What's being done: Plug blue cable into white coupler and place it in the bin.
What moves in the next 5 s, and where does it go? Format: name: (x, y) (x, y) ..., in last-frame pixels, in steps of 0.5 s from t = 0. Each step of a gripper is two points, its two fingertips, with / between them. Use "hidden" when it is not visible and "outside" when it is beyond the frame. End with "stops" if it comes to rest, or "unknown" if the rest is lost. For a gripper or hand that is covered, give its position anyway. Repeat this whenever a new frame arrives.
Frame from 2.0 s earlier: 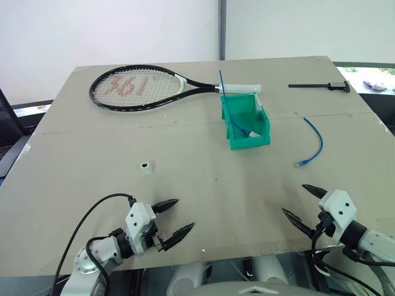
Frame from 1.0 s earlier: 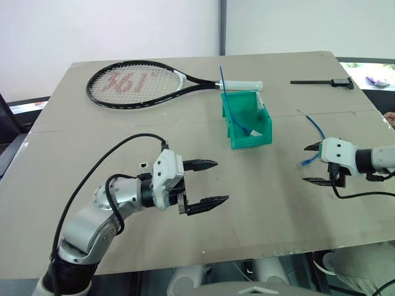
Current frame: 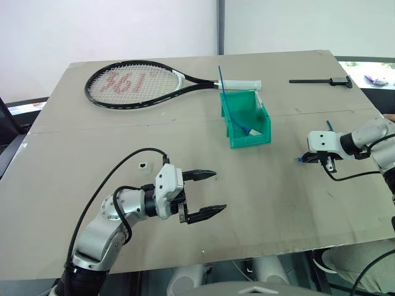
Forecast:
blue network cable: (323, 147) (256, 164) (255, 165) (254, 165) (260, 167) (275, 173) (304, 130) (301, 126) (301, 120) (290, 121) (278, 120)
left gripper: (217, 173)/(226, 205) (202, 168)/(215, 194) (206, 164)/(216, 191) (219, 160)/(226, 187) (229, 167)/(233, 185) (241, 178)/(242, 184) (259, 142)/(260, 149) (257, 138)/(258, 146) (254, 138)/(256, 146) (199, 145)/(206, 157) (131, 152)/(144, 170)
right gripper: (301, 157)/(300, 161) (232, 175)/(231, 179) (241, 159)/(241, 187) (278, 171)/(265, 202) (290, 179)/(271, 205) (288, 191)/(266, 208) (276, 156)/(264, 157) (267, 137)/(263, 139) (266, 136)/(263, 138) (257, 137)/(255, 139) (248, 138)/(246, 140)

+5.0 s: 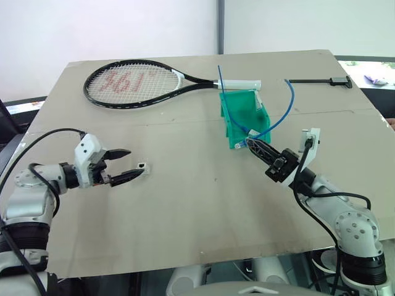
blue network cable: (278, 120) (280, 121) (283, 122) (288, 122) (291, 126) (283, 127) (243, 123) (208, 122) (210, 129) (210, 132) (199, 140)
white coupler: (146, 167) (164, 166) (183, 164) (206, 163) (212, 171) (214, 173) (218, 170) (223, 169) (222, 173) stops
left gripper: (131, 152)/(144, 170) (158, 155)/(168, 169) (185, 158)/(191, 168) (215, 162)/(217, 168) (222, 164)/(224, 183) (221, 167)/(223, 183) (221, 166)/(224, 175) (225, 165)/(228, 174) (224, 169)/(227, 178) stops
right gripper: (248, 138)/(246, 140) (251, 139)/(248, 142) (253, 141)/(251, 144) (257, 144)/(255, 146) (261, 148)/(258, 150) (257, 151)/(254, 154) (237, 153)/(235, 158) (221, 153)/(221, 160) (223, 158)/(222, 164) (223, 160)/(223, 166) (222, 162)/(222, 167)

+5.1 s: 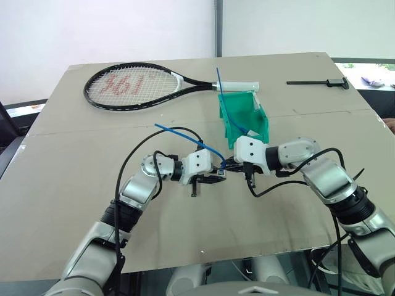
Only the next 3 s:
blue network cable: (196, 142) (191, 149) (187, 152) (190, 132) (208, 68) (245, 89) (250, 99)
white coupler: (222, 175) (221, 175) (220, 174) (225, 159) (249, 108) (248, 120) (246, 121)
left gripper: (223, 170)/(226, 179) (223, 171)/(226, 179) (223, 170)/(226, 178) (226, 154)/(229, 161) (251, 103)/(254, 107) (258, 102)/(260, 107) (182, 147)/(197, 162)
right gripper: (222, 162)/(222, 168) (220, 164)/(220, 170) (221, 160)/(220, 169) (247, 138)/(236, 158) (307, 139)/(285, 154) (318, 146)/(293, 160) (308, 150)/(288, 167)

